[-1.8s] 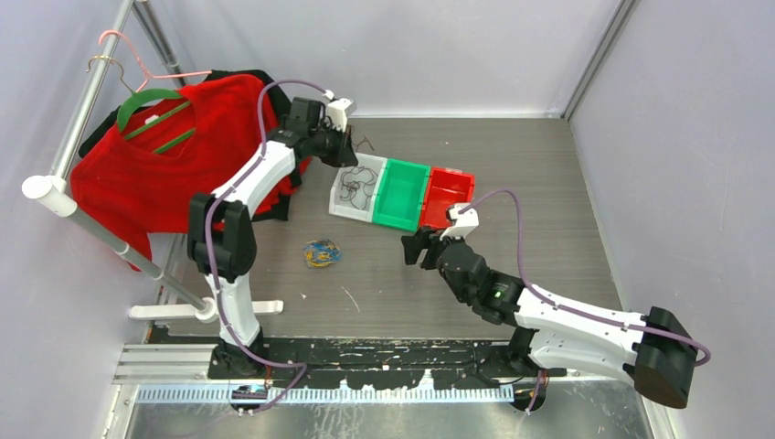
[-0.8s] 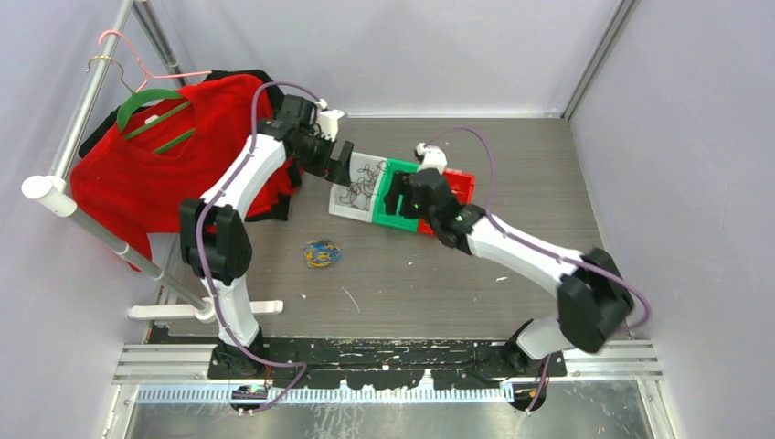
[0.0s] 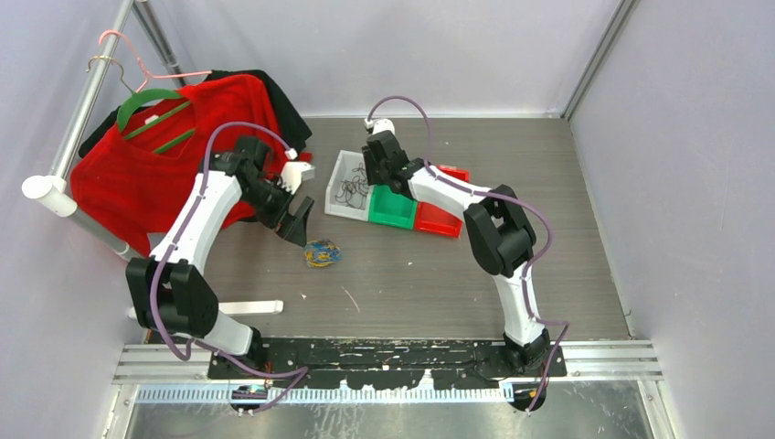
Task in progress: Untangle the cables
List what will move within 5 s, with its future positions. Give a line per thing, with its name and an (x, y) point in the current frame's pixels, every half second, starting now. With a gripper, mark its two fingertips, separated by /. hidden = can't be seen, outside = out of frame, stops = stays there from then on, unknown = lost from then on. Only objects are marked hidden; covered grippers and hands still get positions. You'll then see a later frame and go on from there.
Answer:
robot's left gripper: (284, 227)/(306, 243) (279, 246)/(299, 264) (282, 253)/(301, 271) (297, 251)/(314, 268) (324, 263)/(328, 267) (314, 249)/(323, 261) (319, 252)/(328, 261) (327, 249)/(330, 251) (324, 239)/(325, 239) (322, 229)/(323, 229) (328, 226)/(329, 226)
robot's right gripper: (370, 175)/(382, 172) (359, 176)/(375, 168) (346, 192)/(363, 183) (345, 211)/(364, 203) (350, 245)/(367, 239) (358, 251)/(374, 246) (361, 251)/(375, 247) (362, 248)/(371, 246) (347, 257)/(364, 249) (328, 251)/(346, 235) (310, 235)/(329, 220)

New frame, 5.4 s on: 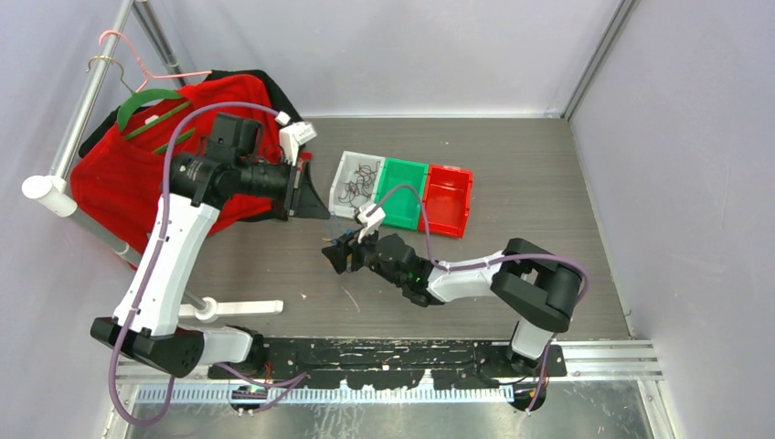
yellow cable: (344, 261) (352, 268) (346, 268) (316, 268) (323, 272) (340, 273) (358, 273) (374, 276) (378, 281) stops
blue cable: (339, 239) (336, 219) (328, 207) (321, 212) (323, 217) (313, 205) (303, 193) (285, 175) (271, 160) (295, 163) (339, 165)
blue cable: (346, 255) (354, 253) (351, 253) (326, 257) (336, 273) (350, 280) (364, 286) (378, 292) (388, 292) stops
brown cable: hidden hidden (350, 260) (323, 262) (331, 272) hidden hidden hidden (397, 284) stops
robot's left gripper: (330, 214)/(331, 214) (325, 191)/(325, 192) (303, 157)/(304, 158) (314, 177)/(314, 177) (313, 176)/(314, 177) (302, 166)/(303, 167) (282, 136)/(283, 137) (239, 103)/(240, 104) (245, 98)/(246, 99) (284, 134)/(285, 135) (296, 172)/(299, 175)
robot's right gripper: (324, 247)/(342, 235) (355, 267)/(373, 258) (370, 275)/(388, 267) (323, 235)/(343, 217) (303, 235)/(320, 221) (321, 252)/(337, 243) (343, 263)/(358, 256) (362, 268)/(380, 261) (358, 259)/(379, 248) (304, 204)/(323, 185) (325, 177)/(325, 177)

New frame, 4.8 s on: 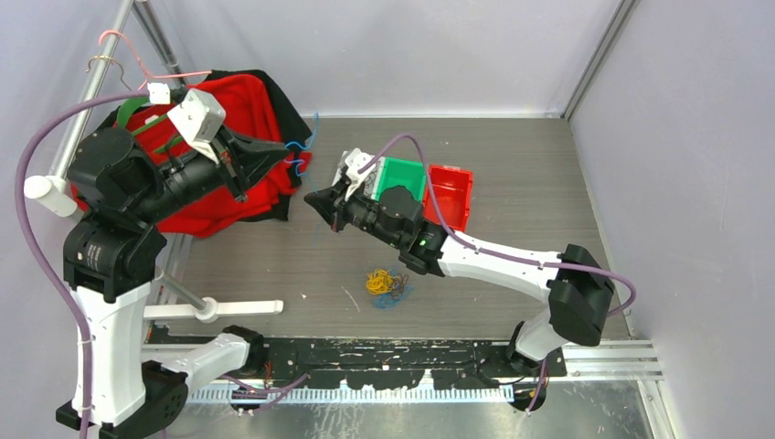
blue cable: (303, 158) (384, 173) (401, 188) (399, 192) (399, 196) stops
robot's left gripper: (288, 146)/(289, 147) (311, 196)/(322, 210) (299, 210)/(312, 228) (296, 211)/(309, 232) stops
robot's right gripper: (307, 195)/(307, 195) (370, 146)/(370, 146) (407, 151)/(408, 151) (416, 148)/(417, 148) (439, 146)/(440, 146) (412, 134)/(412, 134) (406, 170)/(407, 170) (391, 177)/(413, 175) (392, 155)/(407, 155) (400, 177)/(405, 177) (394, 180)/(403, 179)

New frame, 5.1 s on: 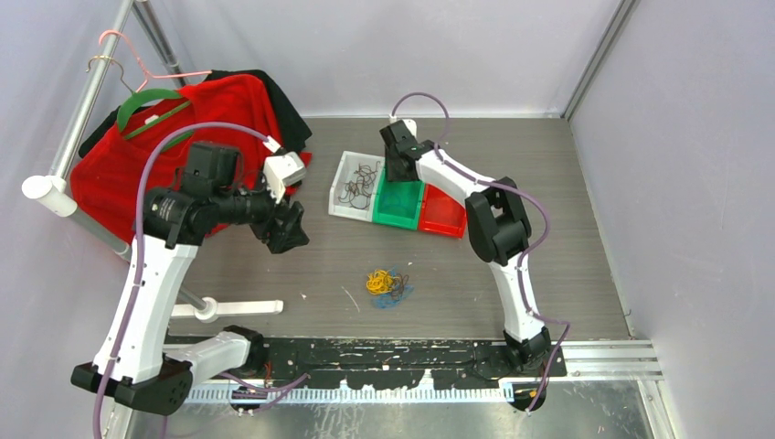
yellow cable: (380, 281) (380, 281) (380, 281) (380, 282) (380, 284) (378, 279) (354, 258) (355, 264) stops
blue cable: (390, 292) (390, 292) (390, 292) (390, 292) (390, 292) (389, 295) (372, 282) stops
brown cable: (397, 284) (397, 284) (397, 284) (397, 284) (397, 284) (396, 290) (372, 272) stops
robot's left gripper: (291, 212)/(309, 238) (277, 205)/(303, 225) (255, 199)/(286, 215) (266, 216)/(291, 235) (269, 223)/(292, 243) (268, 223)/(291, 243) (268, 223)/(292, 243) (271, 228)/(293, 247) (293, 243)/(311, 265) (329, 253)/(345, 272) (344, 259)/(354, 270)
robot's right gripper: (392, 178)/(404, 178) (371, 166)/(406, 162) (369, 233)/(397, 226) (381, 262)/(395, 259) (381, 264)/(409, 260) (392, 285)/(395, 285) (366, 263)/(366, 263) (372, 273)/(385, 269) (371, 274)/(392, 269) (398, 271)/(415, 270) (389, 284)/(407, 282)

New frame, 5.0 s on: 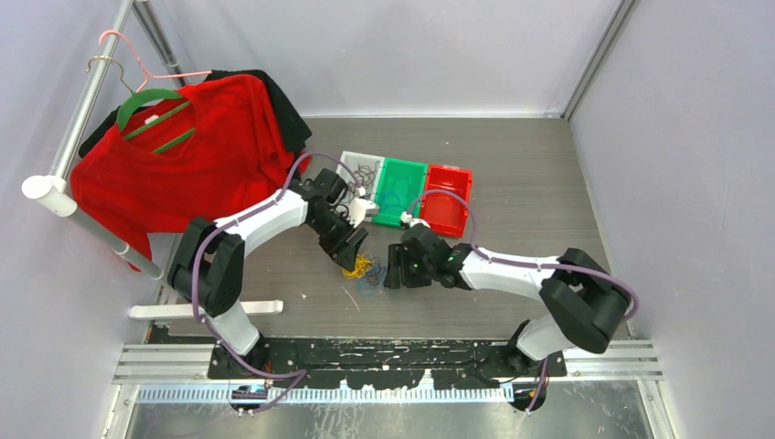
yellow cable: (356, 266) (351, 265) (329, 259) (318, 261) stops
blue cable: (377, 279) (373, 276) (361, 271) (354, 268) (351, 267) (347, 268) (359, 265) (366, 263) (348, 263) stops
brown cable: (374, 273) (368, 269) (347, 261) (337, 260) stops
robot's left gripper: (345, 259)/(353, 269) (345, 265)/(345, 266) (319, 254)/(319, 255) (307, 258)/(308, 259) stops
robot's right gripper: (385, 284)/(404, 282) (379, 281)/(387, 280) (395, 281)/(395, 281) (411, 256)/(411, 256) (364, 267)/(384, 260) (357, 266)/(363, 264) (391, 262)/(391, 262) (419, 254)/(420, 254) (363, 249)/(384, 244) (348, 249)/(361, 247) (376, 239)/(376, 239)

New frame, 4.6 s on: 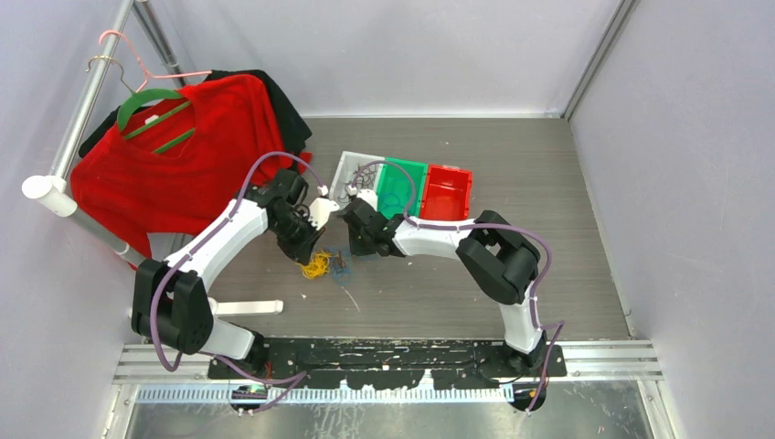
yellow cable: (315, 264) (315, 264) (314, 265) (314, 267) (314, 267) (312, 266) (313, 266) (319, 269) (310, 269) (297, 268) (294, 269)
blue cable: (341, 264) (351, 263) (350, 265) (345, 267) (345, 267) (344, 266) (347, 263) (358, 258) (397, 235) (436, 212) (422, 209)
brown cable: (335, 260) (335, 260) (335, 260) (335, 261) (335, 261) (335, 260) (337, 259) (350, 255) (390, 241) (428, 226) (418, 232)
robot's left gripper: (307, 262)/(307, 263) (305, 261)/(306, 262) (304, 263)/(305, 264) (305, 264)/(305, 264) (306, 264)/(306, 265) (305, 264)/(306, 264) (303, 262)/(304, 263) (300, 267)/(301, 268) (292, 266)/(292, 267) (275, 270)/(276, 270) (292, 246)/(306, 267)
robot's right gripper: (354, 248)/(355, 248) (384, 227)/(384, 227) (354, 245)/(373, 243) (344, 254)/(365, 253) (342, 253)/(360, 253) (343, 254)/(358, 256) (355, 251)/(355, 251) (389, 238)/(389, 238) (421, 224)/(422, 224) (458, 193)/(459, 193) (439, 190)/(439, 190)

